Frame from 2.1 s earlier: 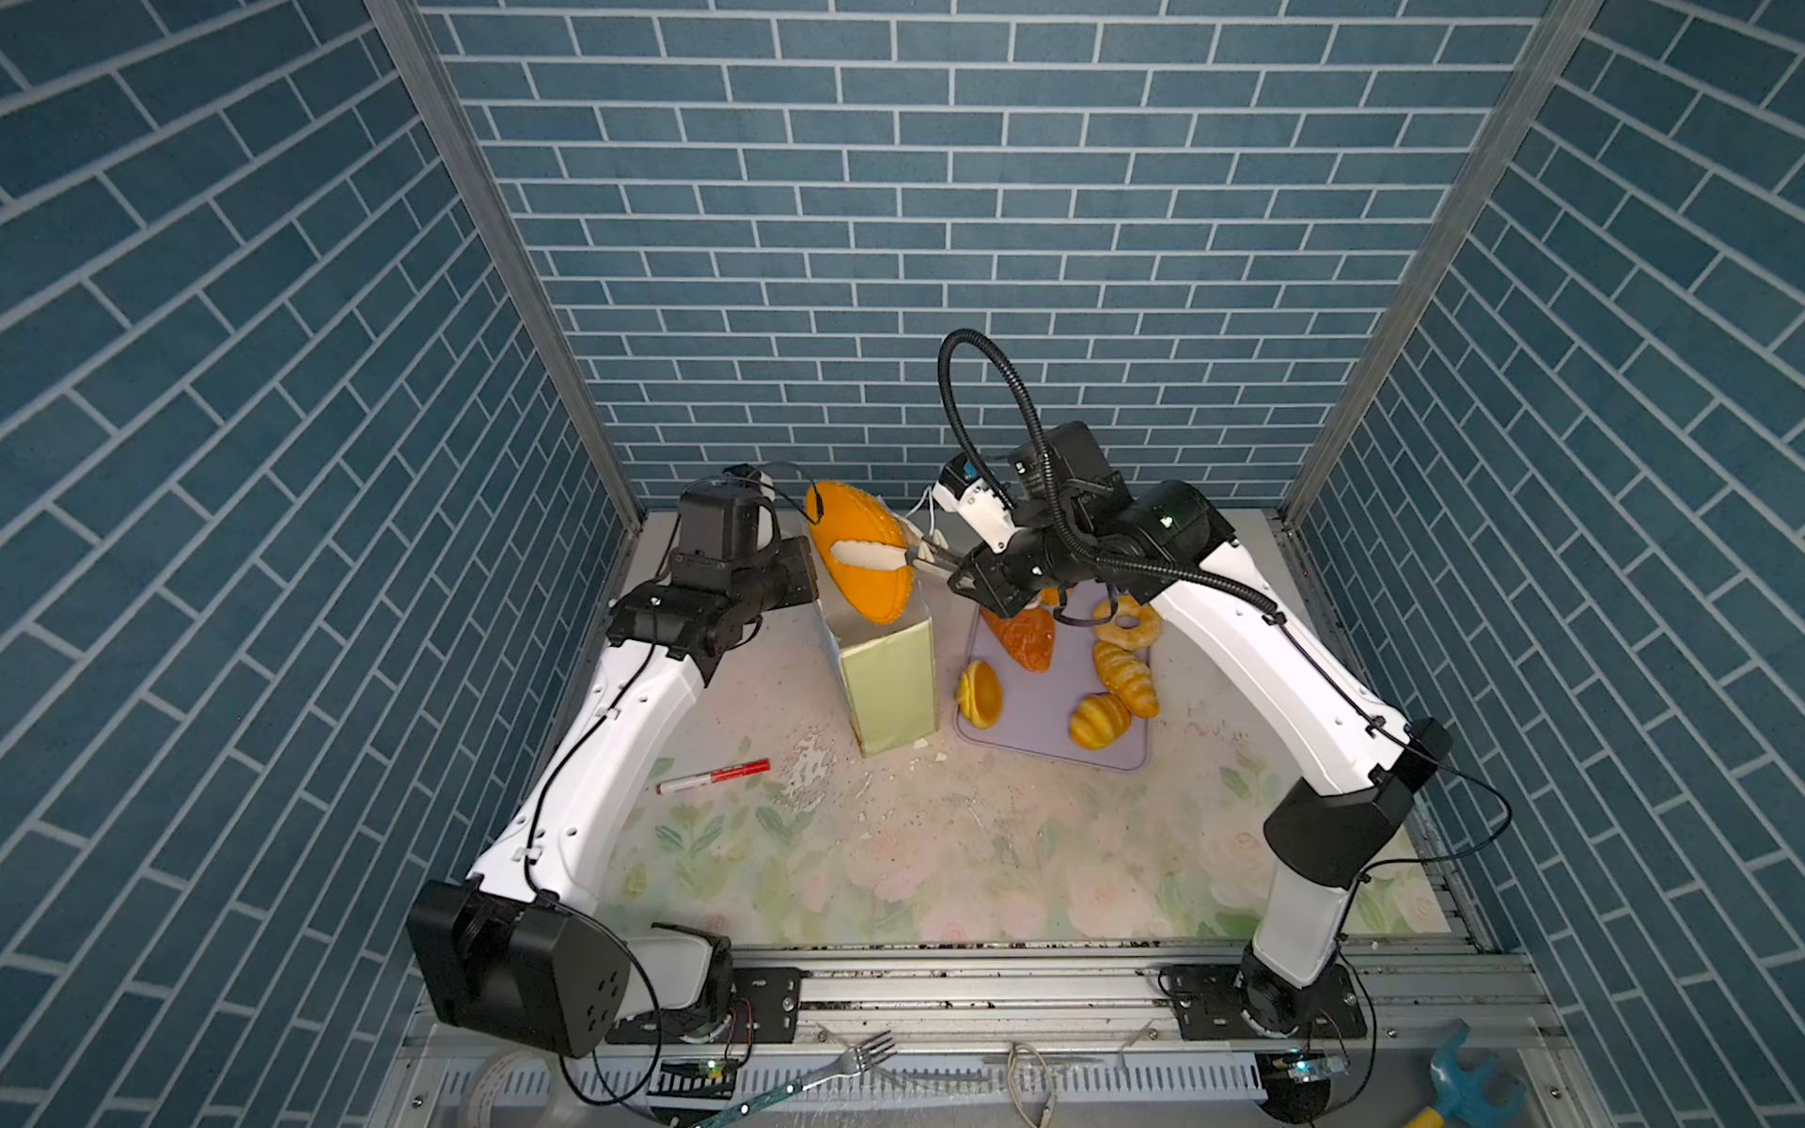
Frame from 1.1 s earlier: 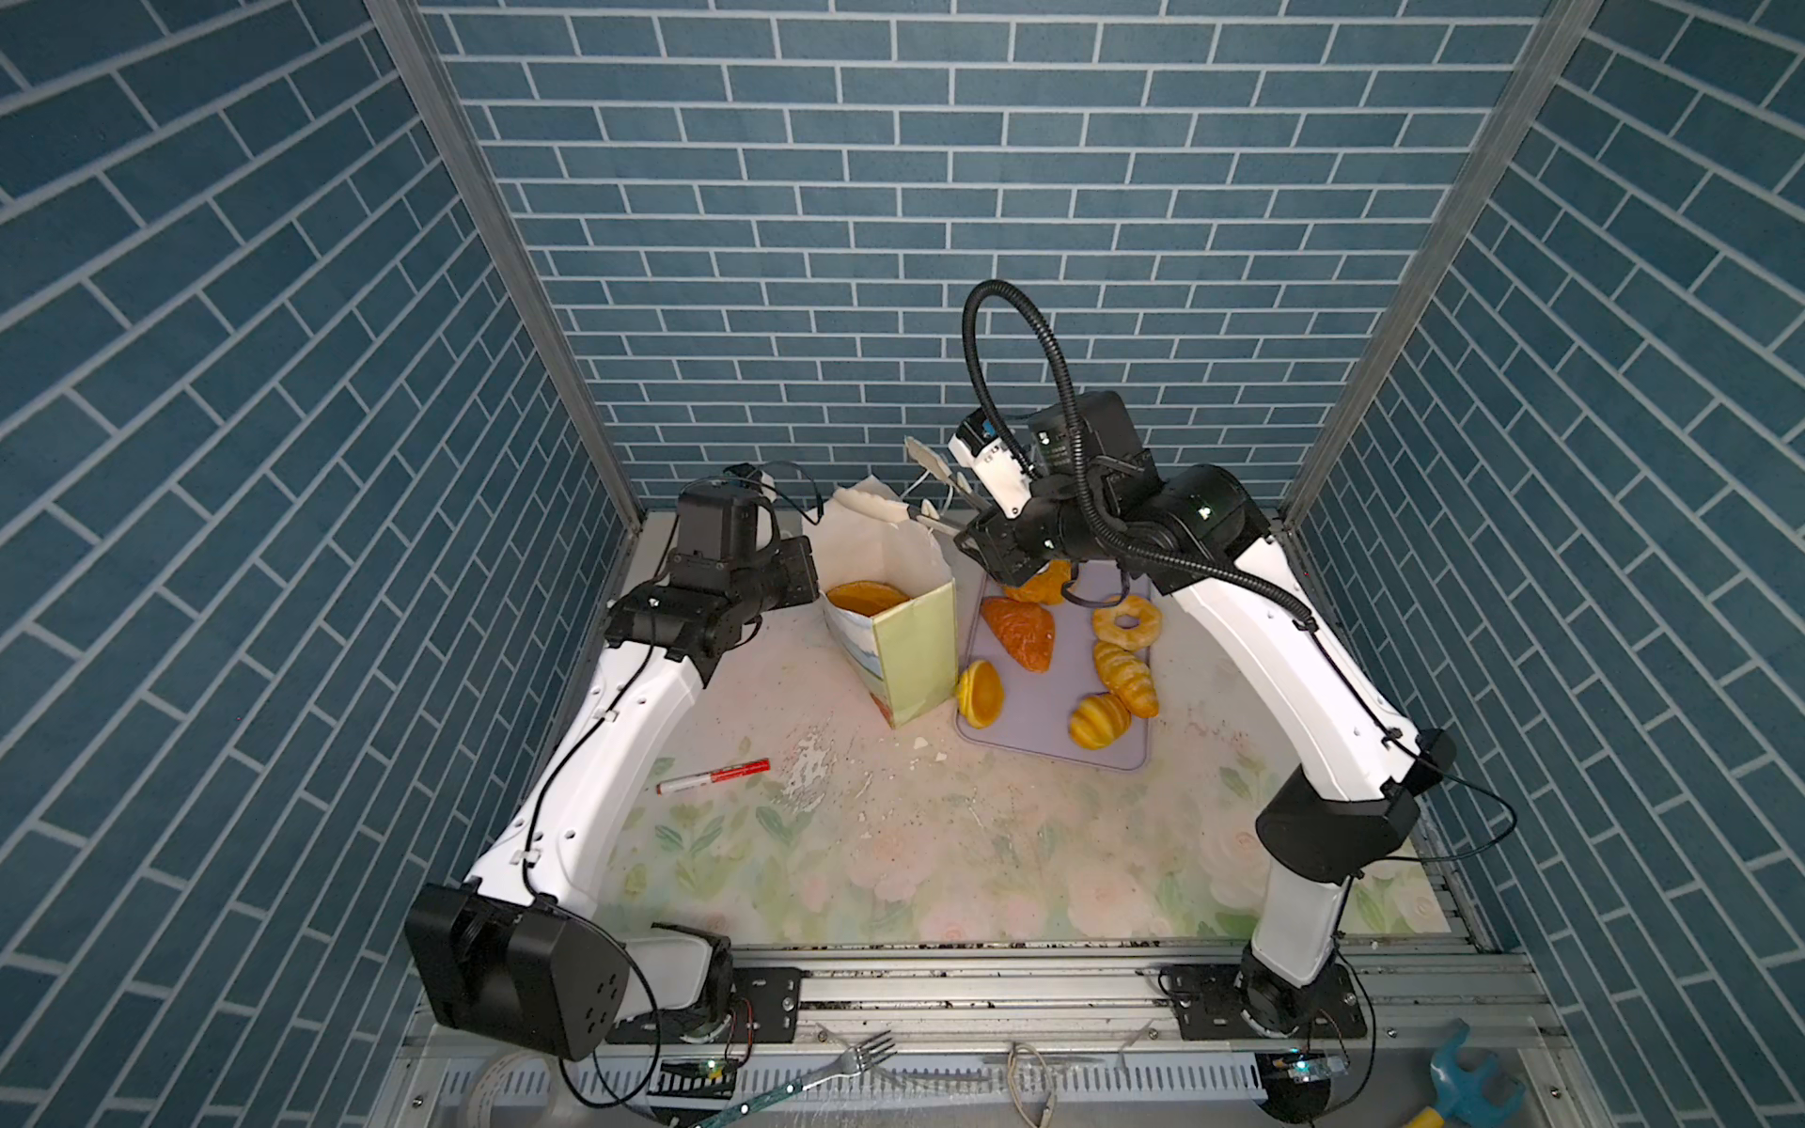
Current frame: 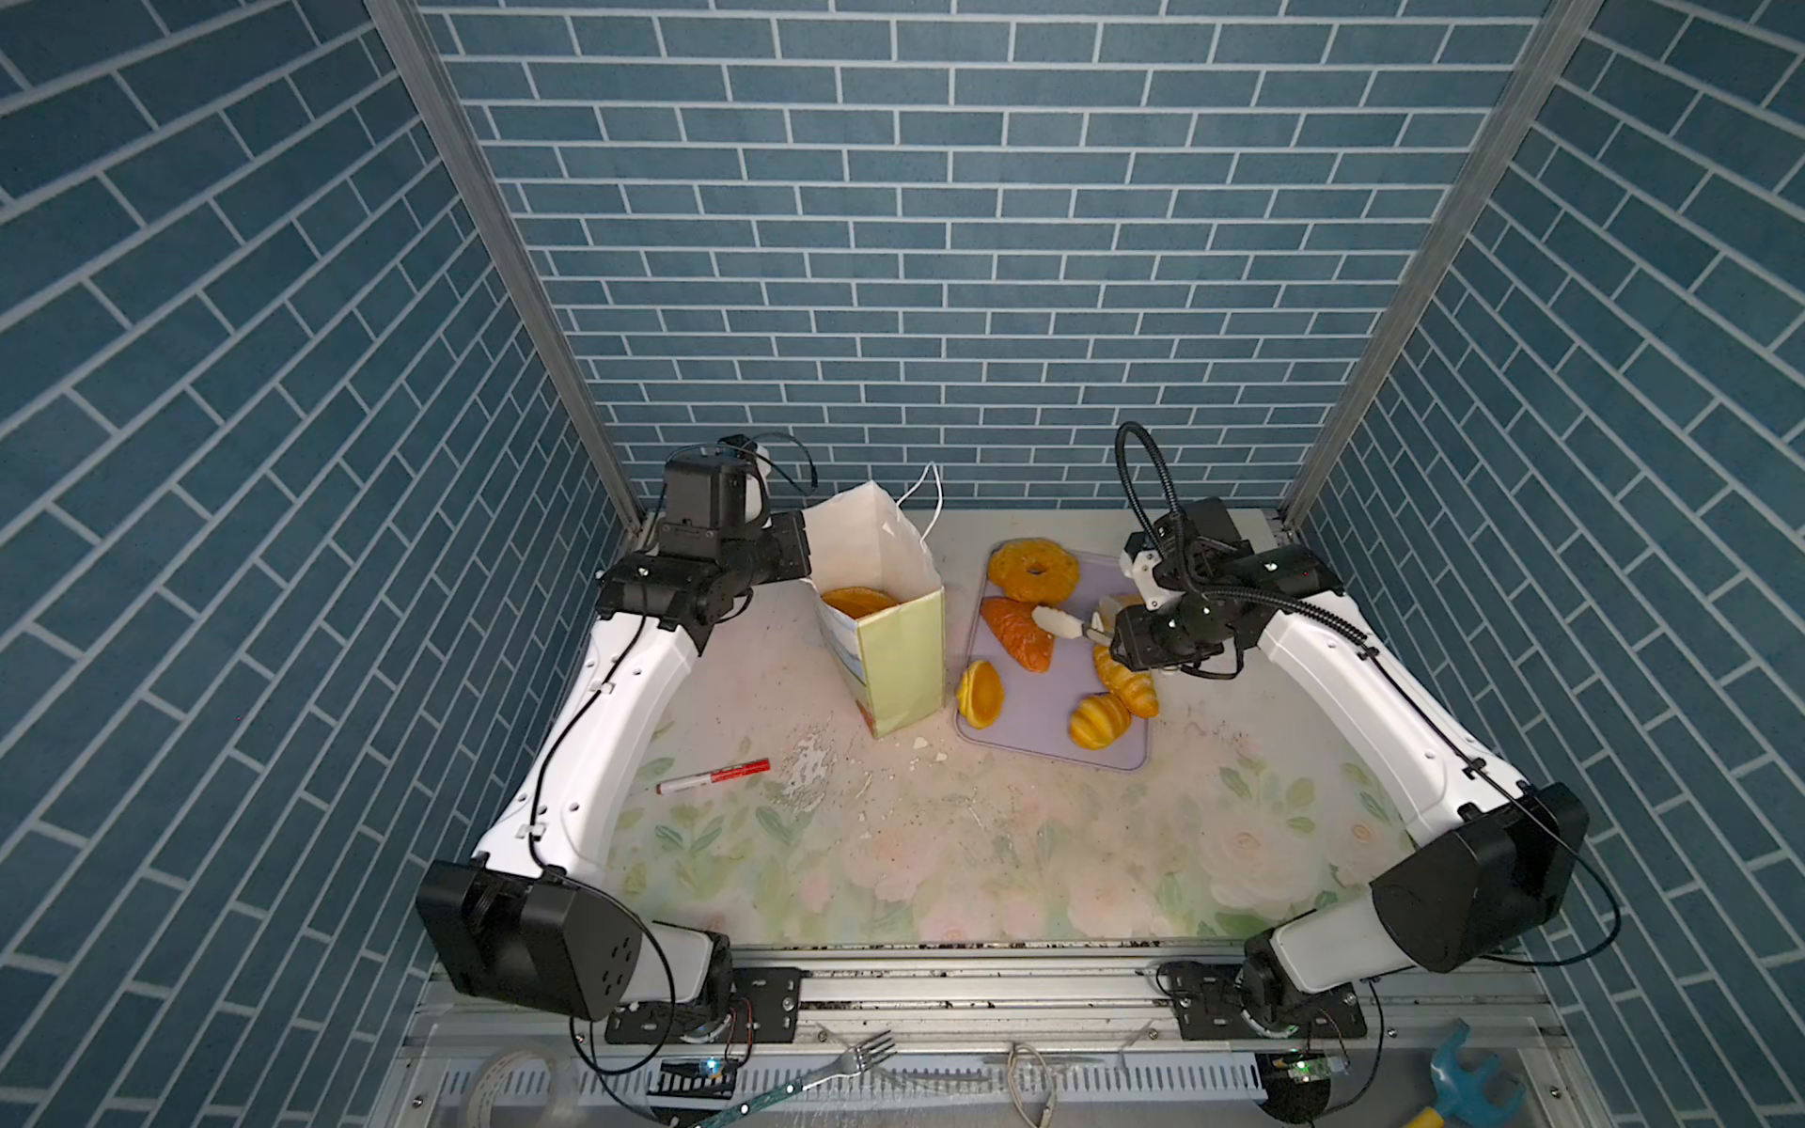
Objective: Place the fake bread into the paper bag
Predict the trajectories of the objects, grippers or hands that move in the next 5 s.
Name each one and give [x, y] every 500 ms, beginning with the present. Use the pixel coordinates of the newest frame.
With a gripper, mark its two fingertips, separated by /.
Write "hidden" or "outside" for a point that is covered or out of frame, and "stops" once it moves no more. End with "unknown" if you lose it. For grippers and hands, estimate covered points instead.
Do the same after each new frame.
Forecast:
small yellow tart: [979, 694] [979, 694] [979, 694] [987, 688] [1038, 595] [984, 420] [857, 508] hidden hidden hidden hidden
robot's right gripper: [1113, 654]/[1146, 649] [1053, 690]/[1085, 683] [1029, 694]/[1057, 688] [1041, 691]/[1057, 687] [1094, 620]/[1111, 616] [1069, 486]/[1086, 476] [952, 539]/[964, 526] [936, 563]/[959, 539] [992, 510]/[1020, 486] [1130, 566]/[1165, 555] [1155, 656]/[1190, 649]

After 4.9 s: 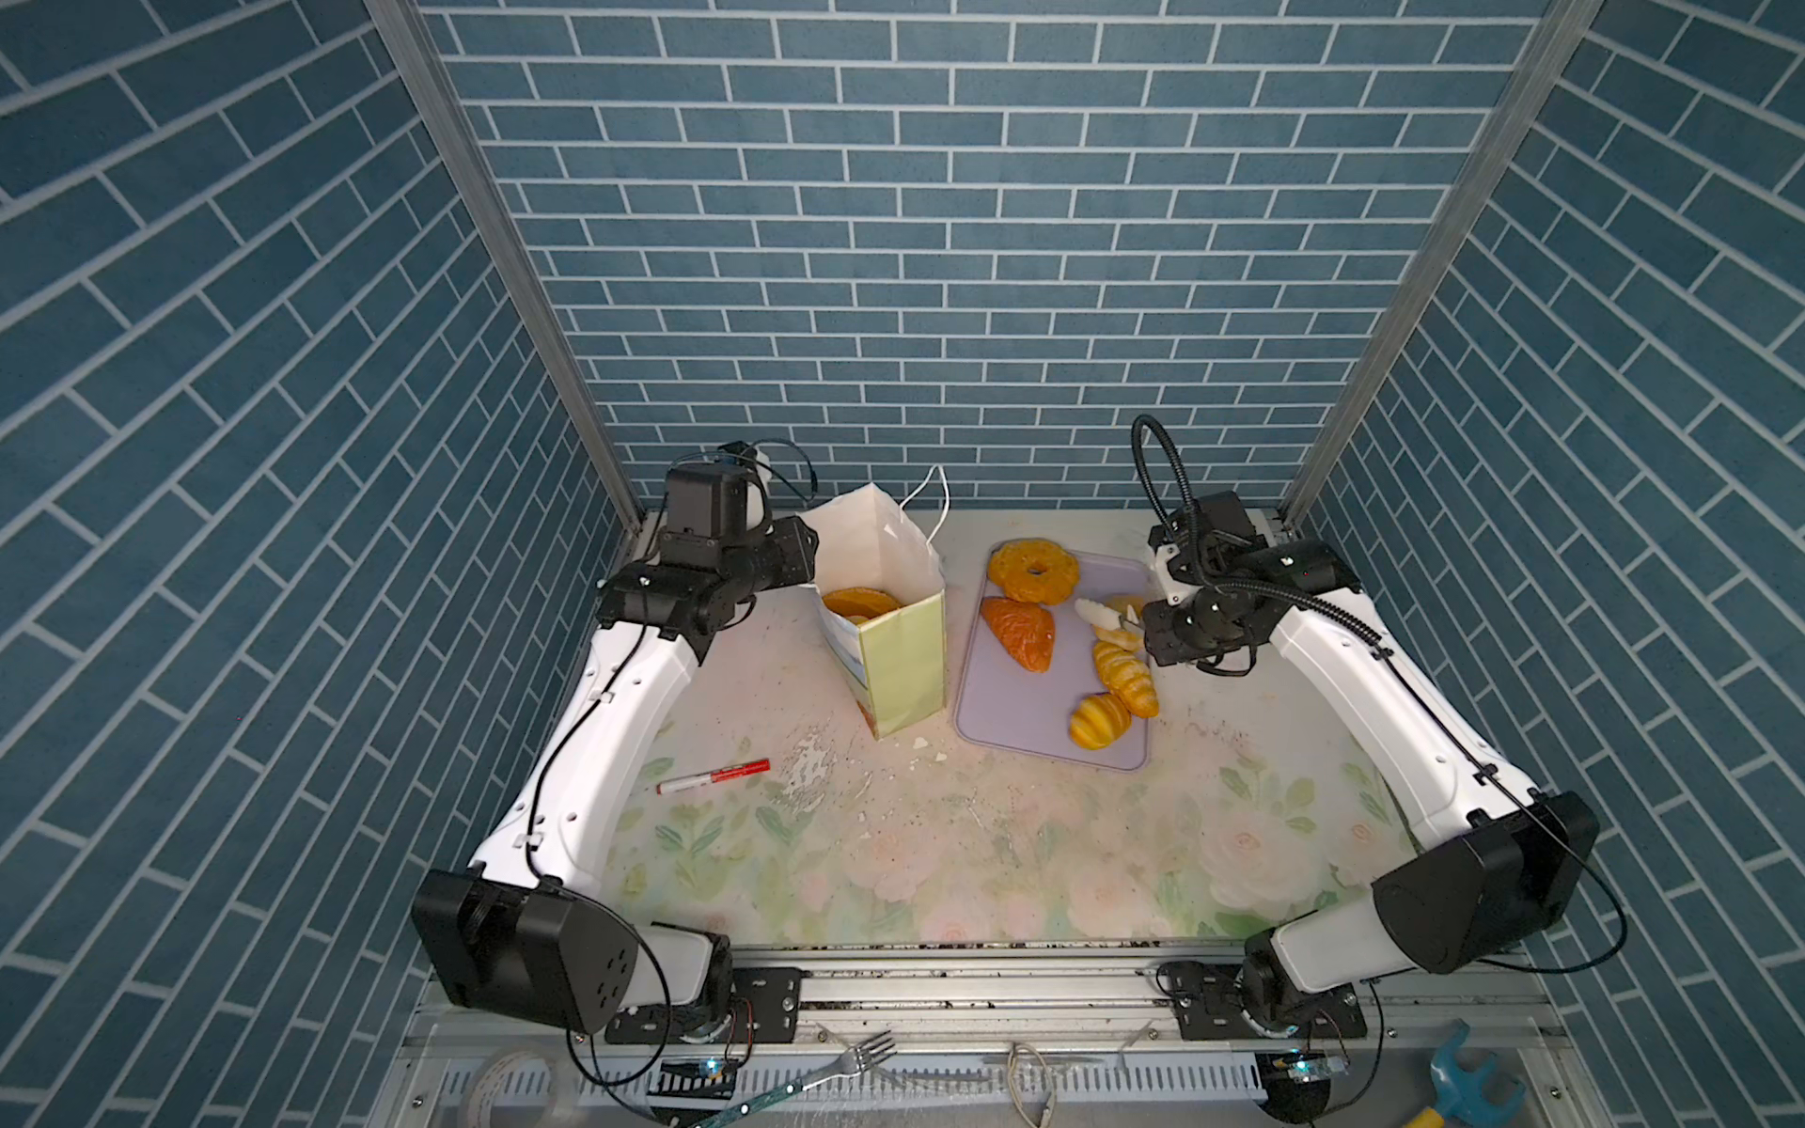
long golden croissant: [1125, 677] [1125, 677] [1113, 670] [1093, 659] [1066, 583] [989, 457] [871, 465] [871, 517] [869, 588] hidden hidden
robot's right gripper: [1151, 645]/[1186, 638] [1161, 685]/[1195, 679] [1156, 694]/[1178, 691] [1138, 687]/[1157, 684] [1122, 627]/[1140, 623] [1096, 512]/[1114, 504] [969, 523]/[984, 511] [947, 571]/[961, 559] [941, 593]/[965, 574] [970, 550]/[998, 528] [1140, 530]/[1178, 518]

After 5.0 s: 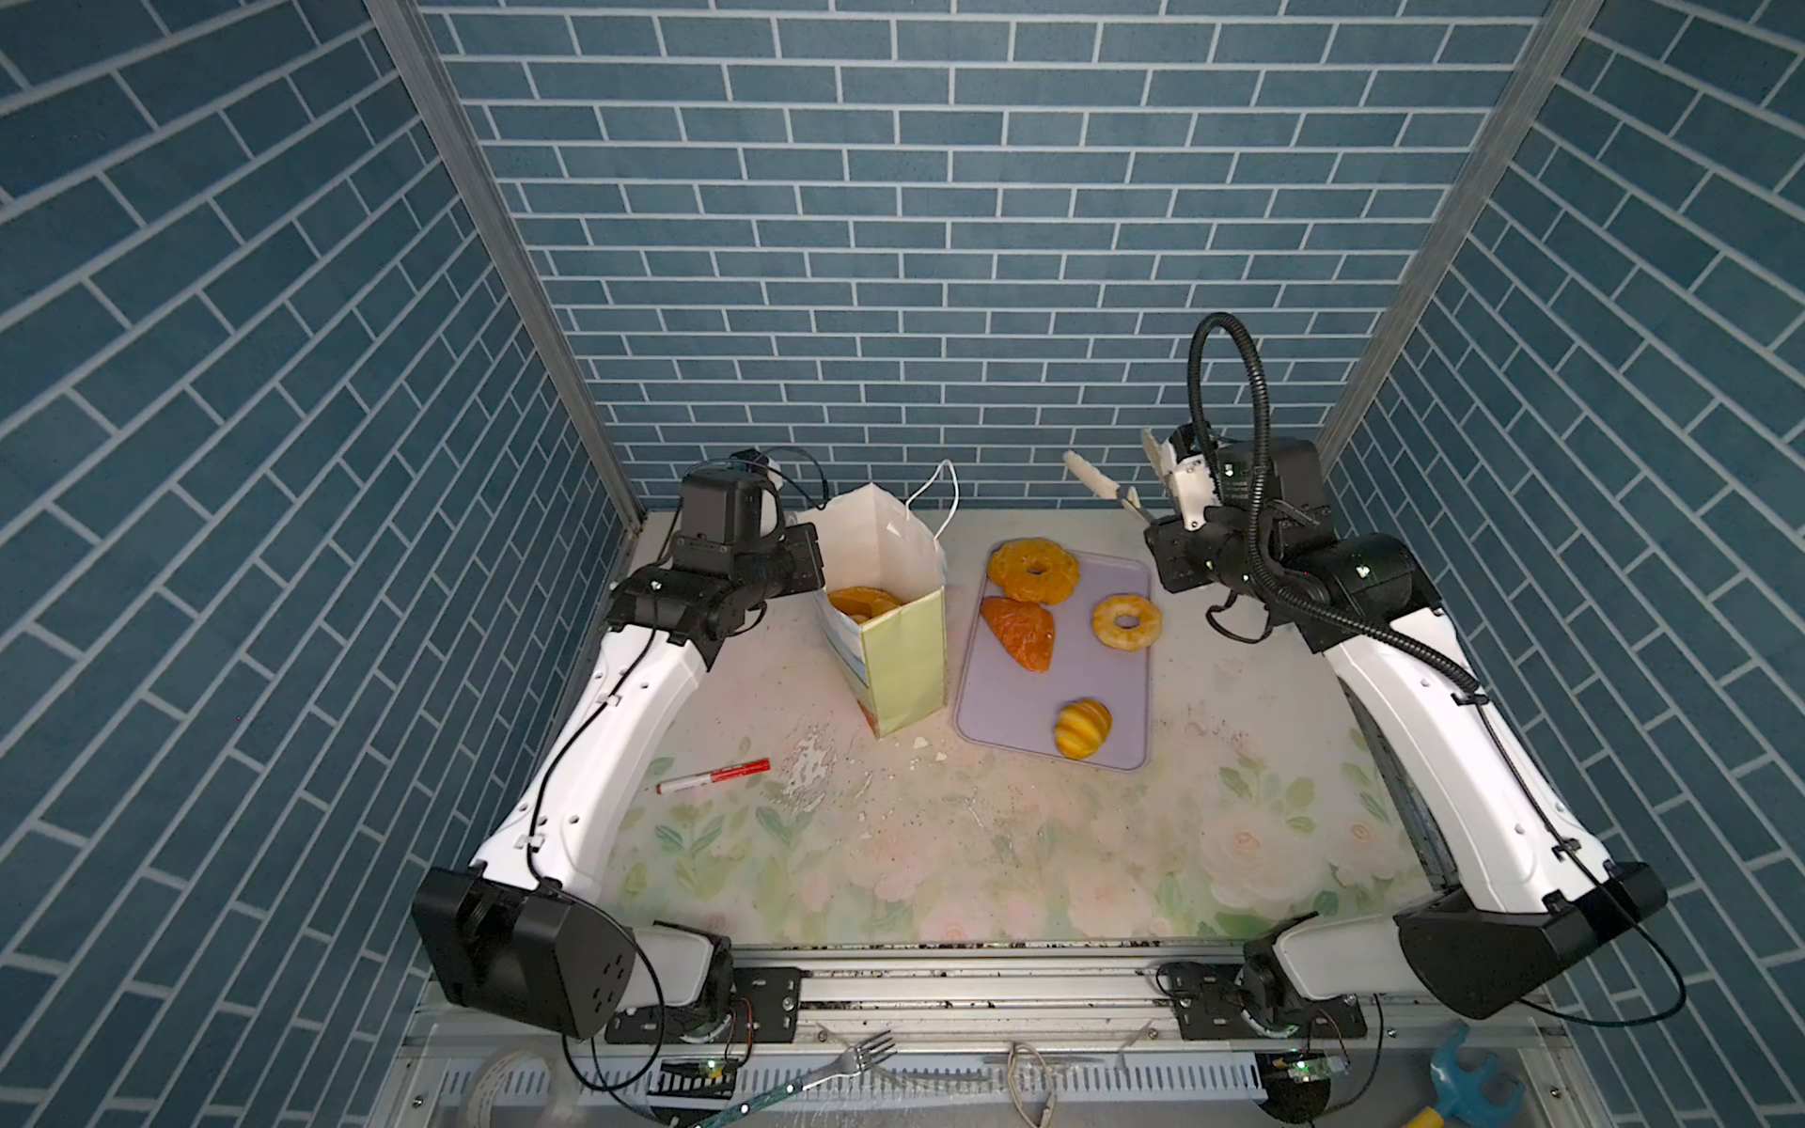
small pale donut: [1125, 620] [1124, 620] [1123, 620] [1122, 620] [1120, 619] [1118, 618] [1113, 584] [1106, 513] [1050, 430] [899, 493] [873, 531]
robot's right gripper: [1148, 535]/[1186, 525] [1184, 616]/[1218, 615] [1167, 639]/[1196, 639] [1161, 643]/[1185, 644] [1161, 662]/[1187, 662] [1166, 663]/[1183, 663] [1168, 653]/[1185, 654] [1178, 597]/[1196, 597] [1144, 521]/[1162, 516] [999, 543]/[1013, 530] [973, 574]/[986, 561]

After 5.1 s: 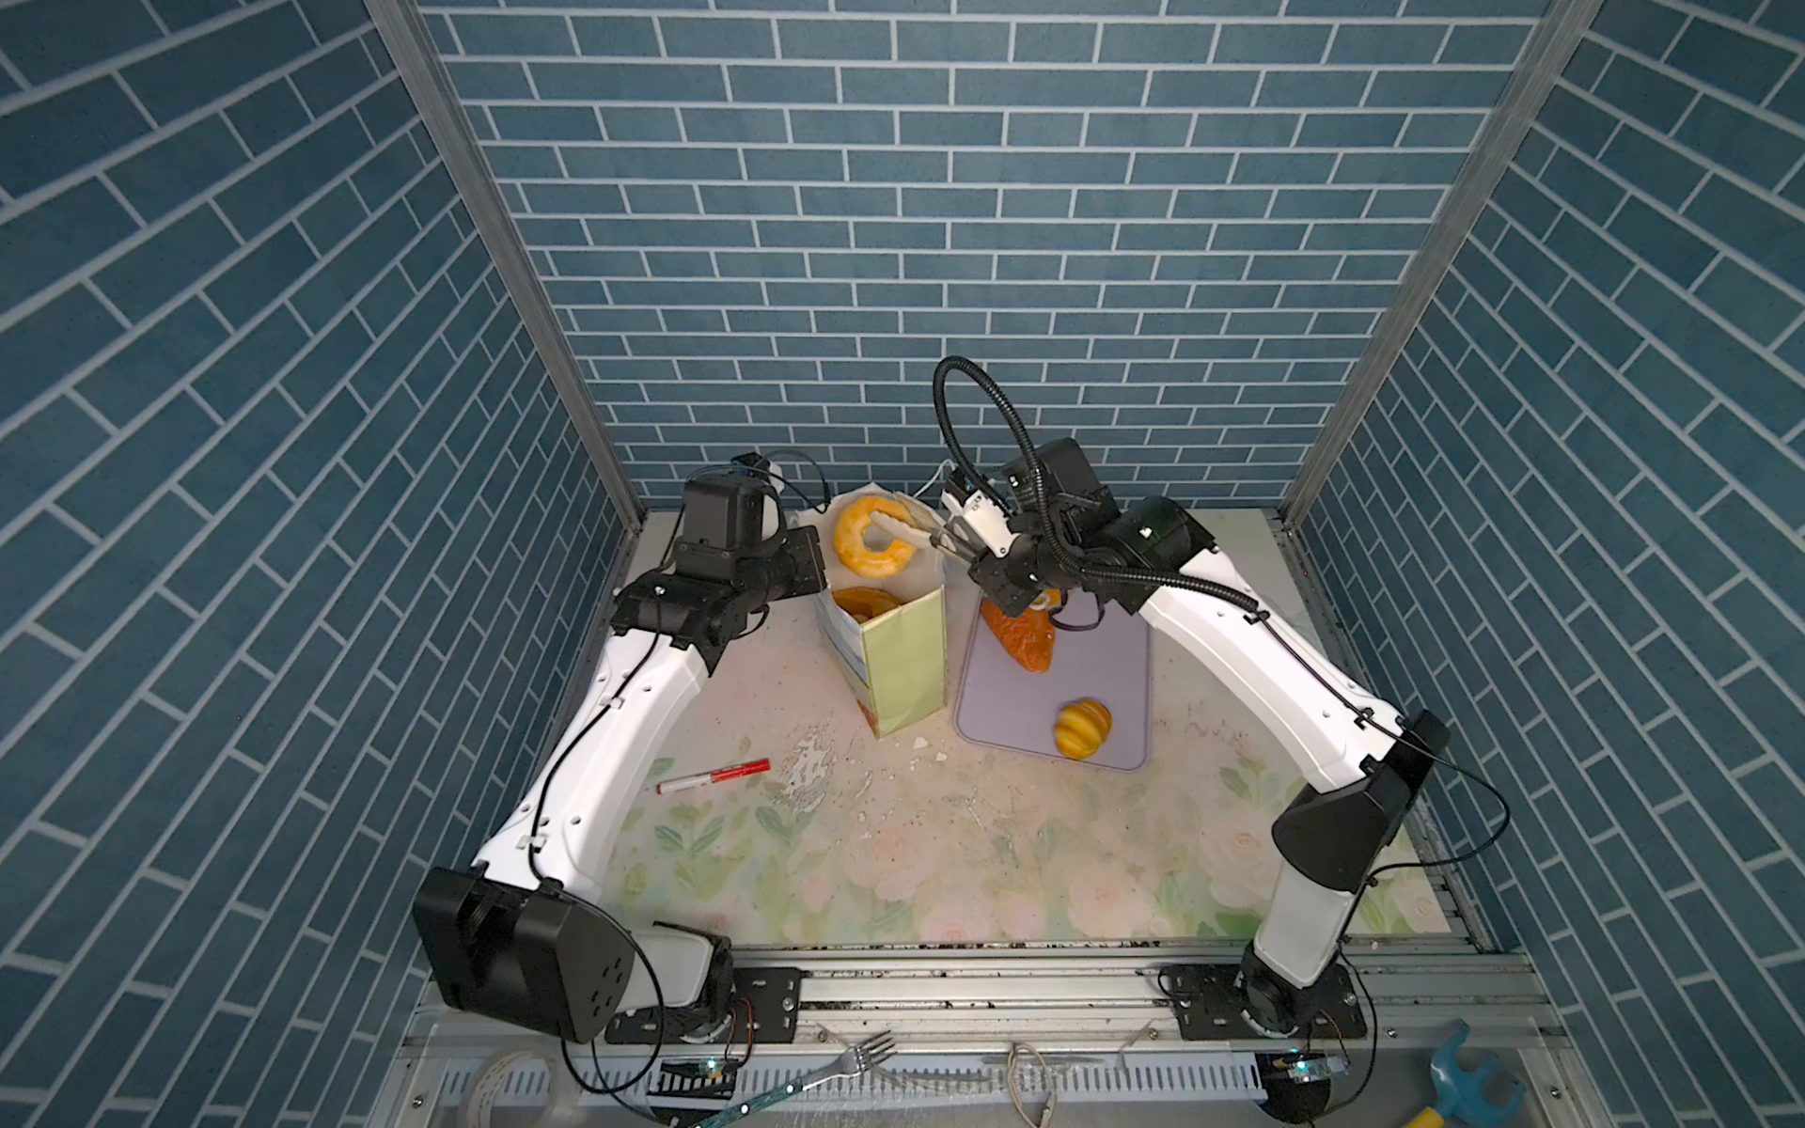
small pale donut: [874, 536] [881, 585] stops
robot's right gripper: [972, 575]/[989, 559] [973, 571]/[999, 546] [1055, 529]/[1087, 507] [1143, 583]/[1178, 573] [1131, 653]/[1163, 645] [1099, 670]/[1129, 662] [1078, 667]/[1108, 657] [1090, 654]/[1122, 643] [1063, 656]/[1095, 645] [1050, 660]/[1081, 651] [1055, 669]/[1078, 662]

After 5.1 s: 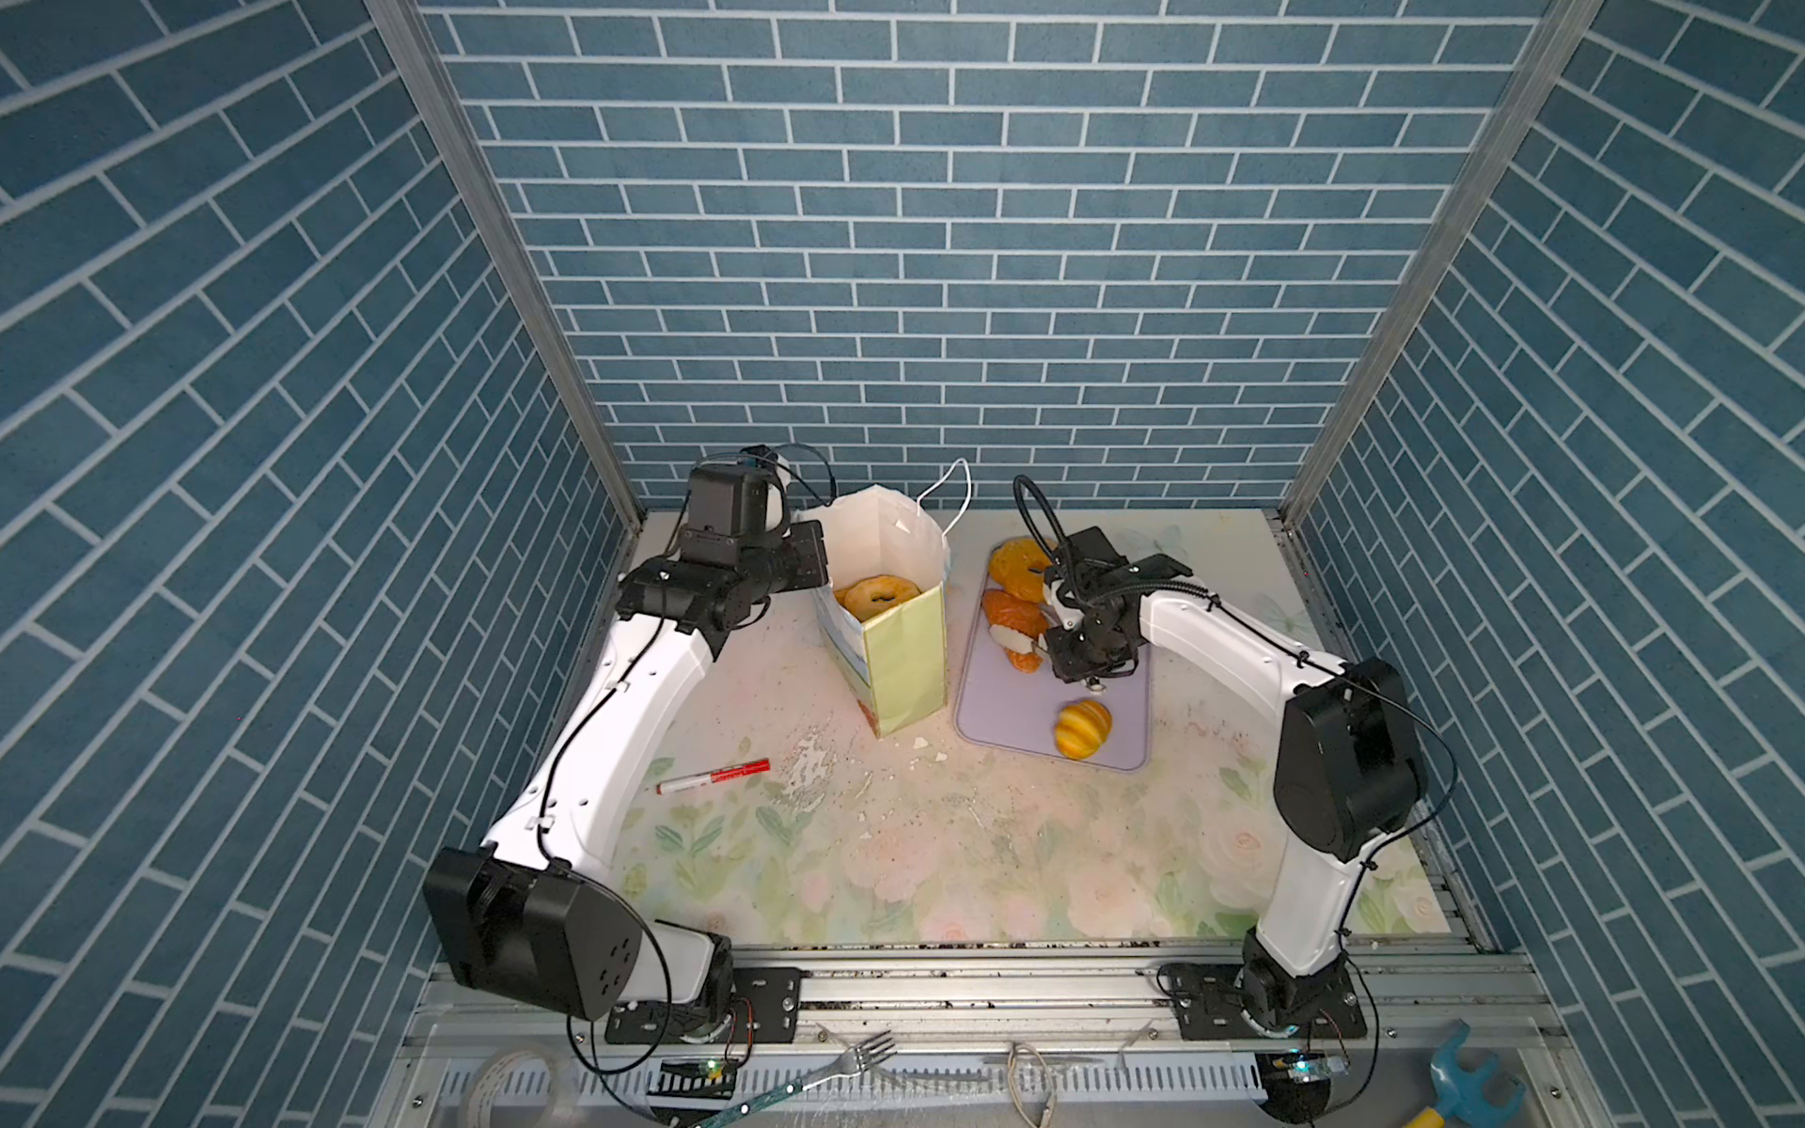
orange triangular pastry: [1012, 626] [1041, 626] [1049, 529] [954, 505] [874, 520] [869, 555] [859, 582] [852, 603] stops
robot's right gripper: [1057, 672]/[1079, 665] [1096, 676]/[1118, 669] [1121, 606]/[1143, 599] [1039, 522]/[1058, 510] [968, 581]/[986, 564] [968, 583]/[995, 557] [1070, 533]/[1104, 512] [1129, 579]/[1164, 570] [1098, 586]/[1130, 583] [1085, 595]/[1114, 595] [1081, 605]/[1100, 606]

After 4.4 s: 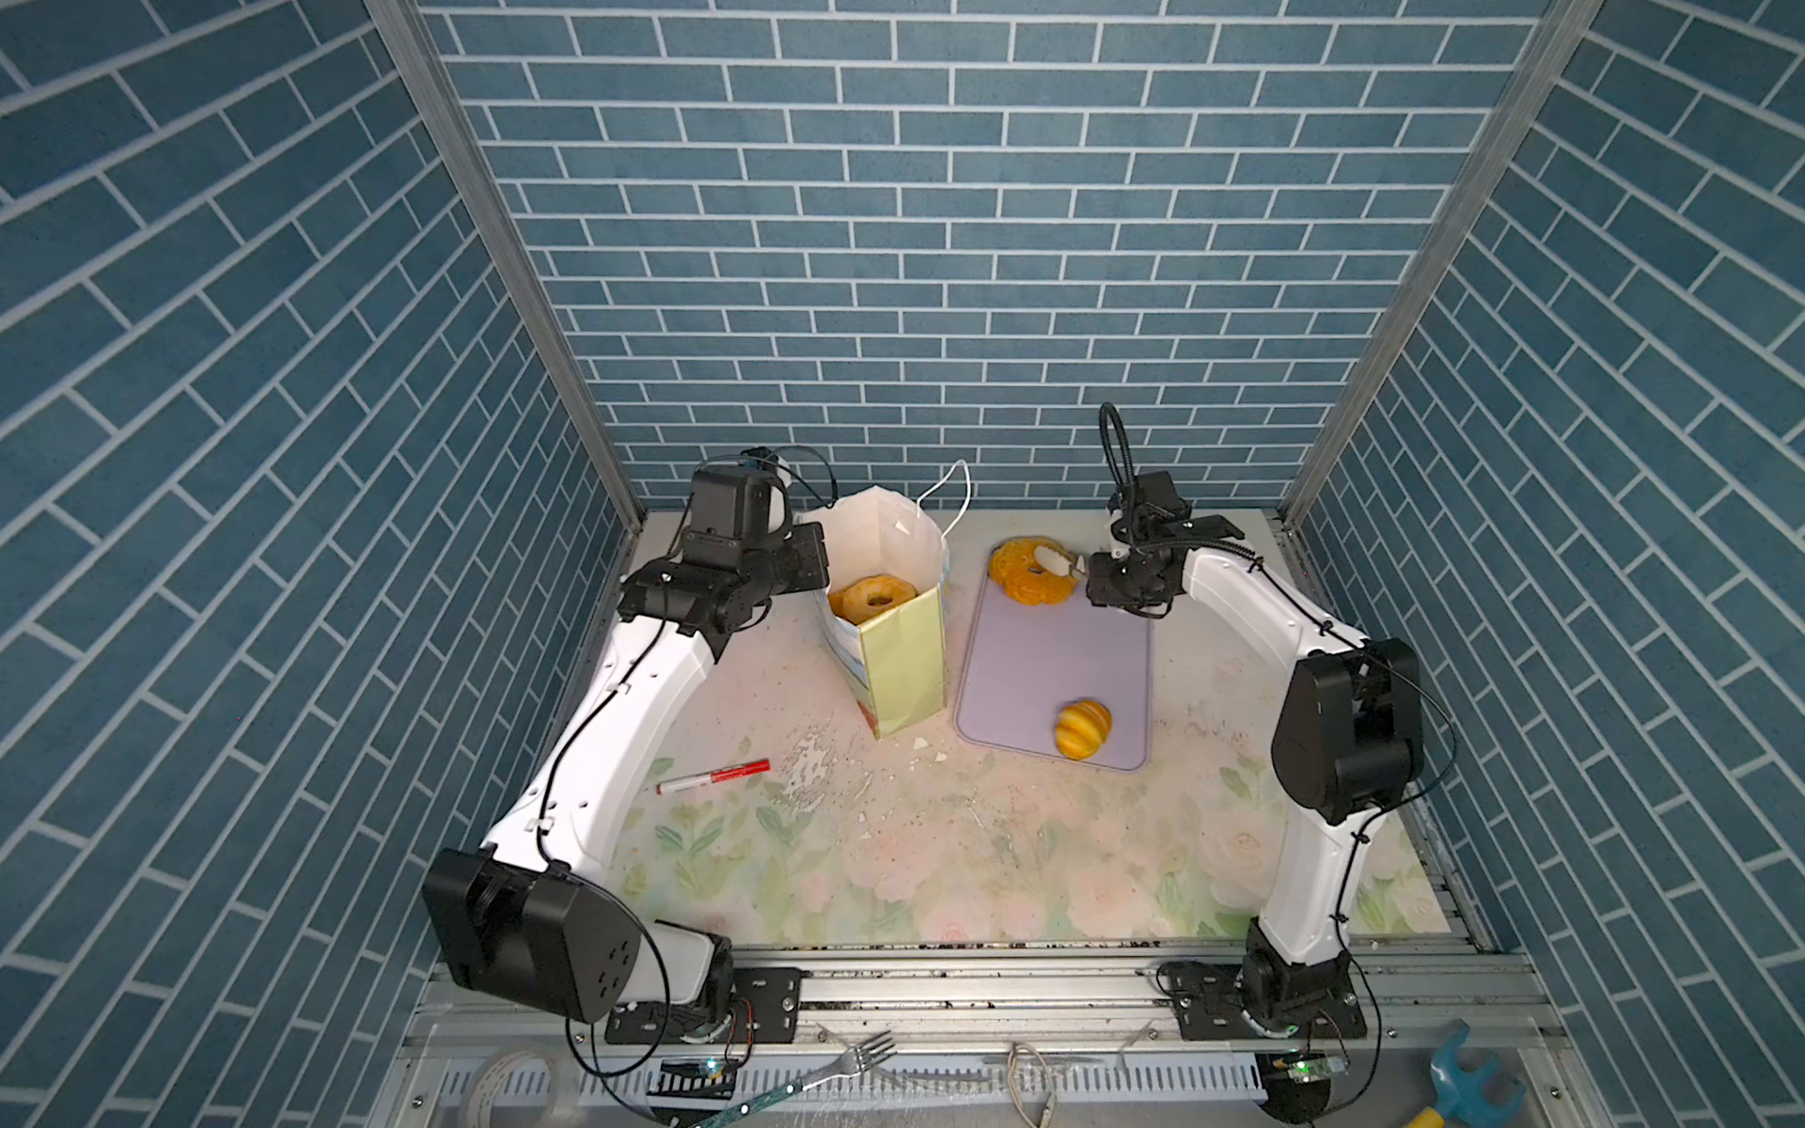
large flat ring bread: [1032, 570] [1034, 587] [1035, 603] [1041, 620] [1035, 613] [1035, 609] [1049, 612] stops
robot's right gripper: [1087, 591]/[1117, 591] [1082, 600]/[1101, 600] [1100, 633]/[1118, 633] [1107, 649]/[1129, 649] [1101, 652]/[1118, 653] [1111, 638]/[1127, 638] [1128, 617]/[1144, 618] [1116, 633]/[1138, 633] stops

